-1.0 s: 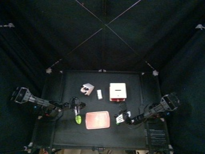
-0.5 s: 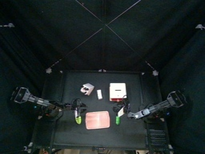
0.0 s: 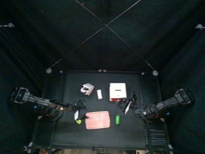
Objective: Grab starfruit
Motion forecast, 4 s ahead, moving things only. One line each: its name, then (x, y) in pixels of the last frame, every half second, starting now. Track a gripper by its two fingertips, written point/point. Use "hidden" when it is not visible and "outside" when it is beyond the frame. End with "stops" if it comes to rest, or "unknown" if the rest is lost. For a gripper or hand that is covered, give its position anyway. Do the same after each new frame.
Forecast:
robot's left gripper: (88, 109)/(88, 117) (89, 110)/(88, 117) (84, 106)/(84, 113) (78, 108)/(82, 113) (75, 118)/(82, 121) (76, 120)/(83, 122) (77, 118)/(84, 120) (78, 119)/(84, 121) (79, 118)/(85, 120)
robot's right gripper: (116, 103)/(119, 99) (120, 102)/(122, 97) stops

